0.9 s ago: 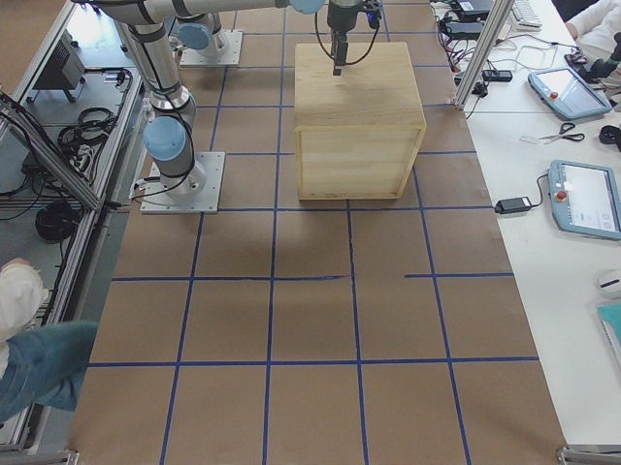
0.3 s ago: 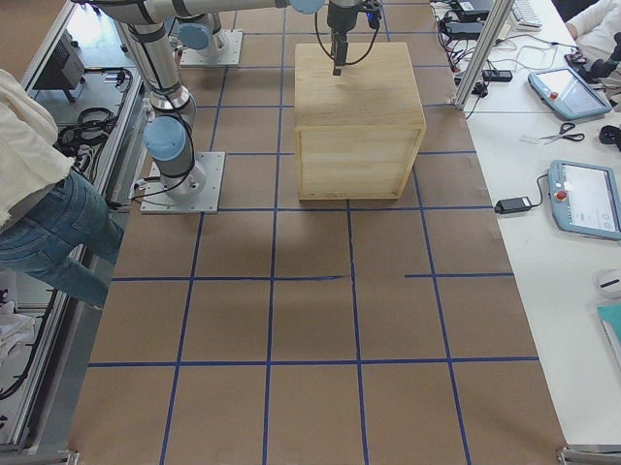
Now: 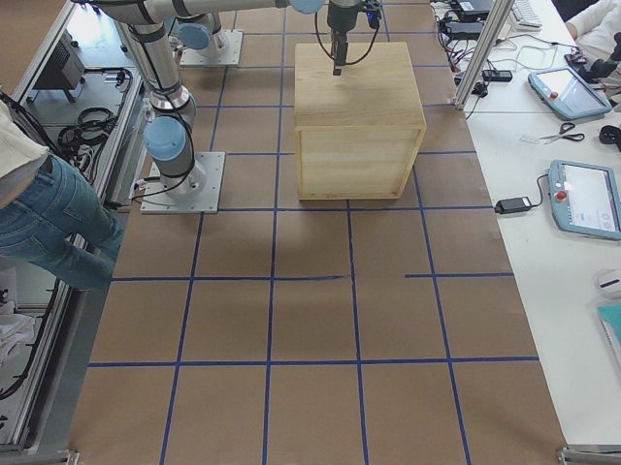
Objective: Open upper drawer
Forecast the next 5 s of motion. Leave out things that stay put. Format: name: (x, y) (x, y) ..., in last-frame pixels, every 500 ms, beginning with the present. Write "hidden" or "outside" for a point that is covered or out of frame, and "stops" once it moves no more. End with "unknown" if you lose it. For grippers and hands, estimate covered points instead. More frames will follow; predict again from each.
wooden upper drawer: hidden hidden hidden hidden hidden hidden hidden (352, 77) (352, 64) (351, 54) (351, 50)

